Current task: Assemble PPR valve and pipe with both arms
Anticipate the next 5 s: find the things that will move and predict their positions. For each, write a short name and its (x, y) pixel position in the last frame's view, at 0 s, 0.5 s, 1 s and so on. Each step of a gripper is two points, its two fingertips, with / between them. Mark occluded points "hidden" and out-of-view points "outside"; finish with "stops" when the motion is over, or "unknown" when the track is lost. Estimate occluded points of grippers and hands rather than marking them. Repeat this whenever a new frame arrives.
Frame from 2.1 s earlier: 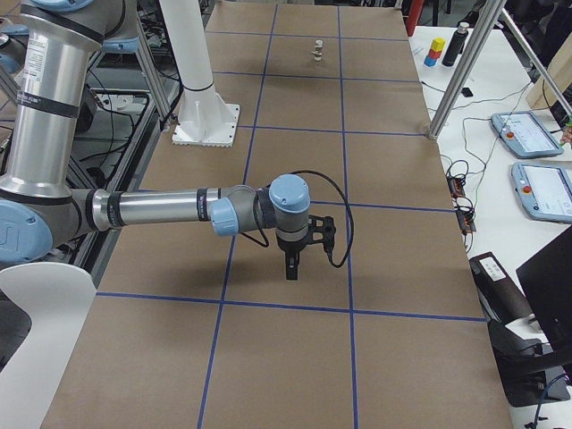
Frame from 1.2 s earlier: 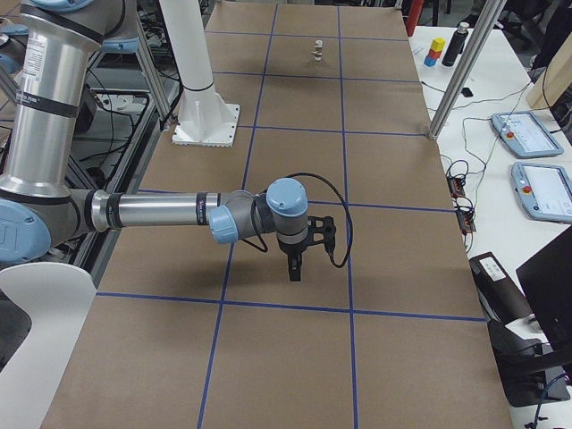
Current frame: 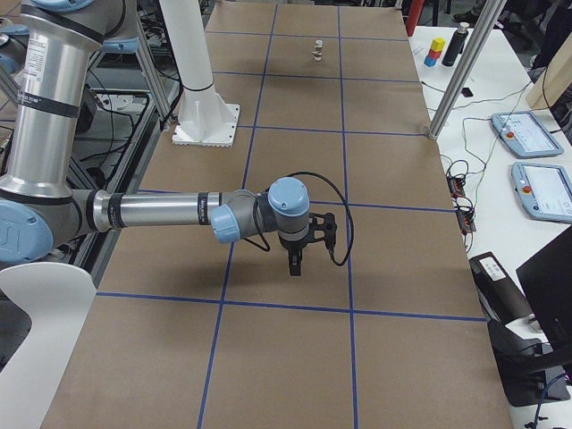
white PPR valve: (318, 50) (318, 50) (318, 50) (318, 50) (318, 50) (318, 50) (318, 50) (321, 58) (325, 70) (329, 83) (336, 107)
robot's left gripper: outside (315, 6)/(312, 13) (318, 21)/(314, 30) (321, 32)/(318, 41) (320, 35)/(318, 44) (319, 39)/(317, 47) (318, 42)/(317, 48) (319, 44)/(319, 47) (328, 45)/(328, 49) (330, 73)/(330, 77) (336, 99)/(337, 103)

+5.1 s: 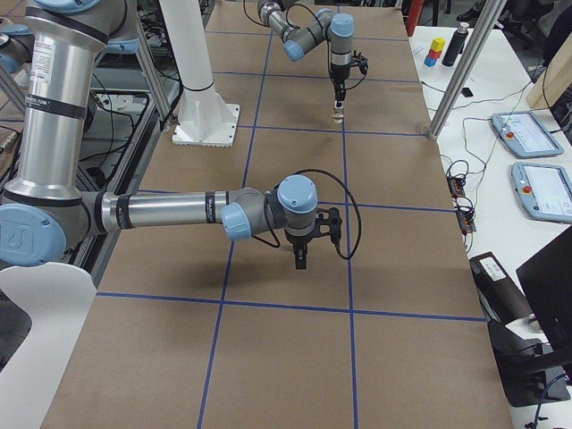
white PPR valve: (338, 112) (335, 116) (332, 120) stops
robot's left gripper: (337, 102)/(338, 107) (333, 109)/(334, 114) (331, 111)/(332, 117) (330, 112)/(331, 117) (330, 112)/(331, 117) (330, 112)/(331, 117) (330, 112)/(331, 117) (330, 112)/(331, 117) (329, 113)/(330, 118) (328, 110)/(330, 119) (326, 103)/(328, 113)

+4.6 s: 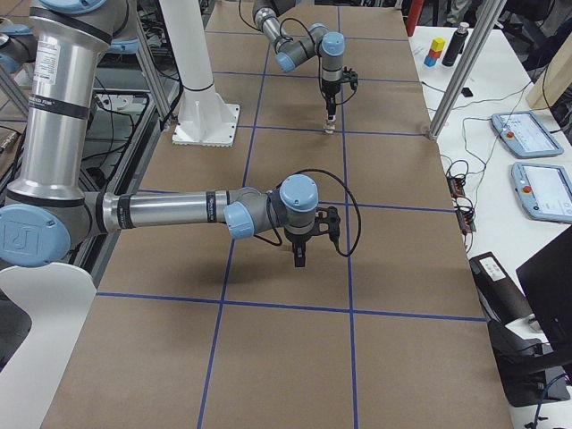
small metal pipe fitting: hidden hidden hidden (297, 245) (297, 245) (297, 245) (298, 242) (299, 239) (300, 236) (324, 185) (346, 135)
robot's left gripper: (328, 110)/(330, 119) (325, 101)/(327, 111) (315, 65)/(314, 74) (315, 40)/(314, 47) (315, 37)/(314, 45) (316, 37)/(314, 45) (316, 37)/(315, 45) (316, 37)/(315, 45) (316, 37)/(315, 44) (315, 36)/(314, 44) (315, 30)/(313, 38)
robot's right gripper: (297, 233)/(299, 261) (297, 234)/(299, 262) (296, 237)/(299, 264) (306, 221)/(307, 244) (304, 228)/(306, 249) (300, 235)/(301, 250) (296, 237)/(297, 251) (296, 239)/(297, 250) (299, 230)/(299, 237) (324, 186)/(324, 193) (345, 129)/(344, 134)

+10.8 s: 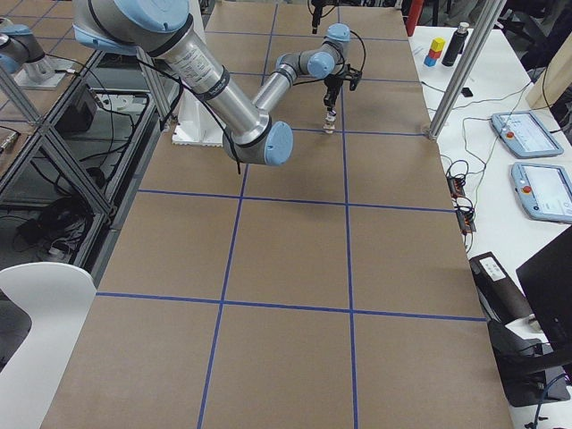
robot's left gripper: (317, 24)/(313, 33) (316, 24)/(313, 33) (317, 24)/(314, 33) (317, 24)/(314, 33) (317, 24)/(314, 33) (319, 22)/(315, 30) (322, 8)/(319, 18) outside/(317, 8) outside/(315, 2) stops
robot's right gripper: (331, 107)/(329, 111) (331, 107)/(329, 111) (332, 107)/(328, 112) (332, 105)/(328, 111) (333, 105)/(328, 113) (333, 133)/(330, 143) (338, 183)/(337, 196) (331, 221)/(332, 239) (327, 234)/(330, 261) stops

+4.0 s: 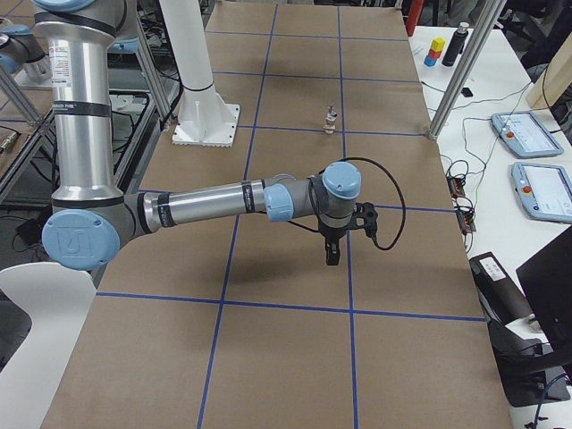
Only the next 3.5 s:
robot's right gripper: (327, 234)/(330, 261) (330, 236)/(333, 264) (331, 234)/(334, 262) (336, 227)/(340, 255) (340, 220)/(345, 247) (345, 222)/(350, 248) stops

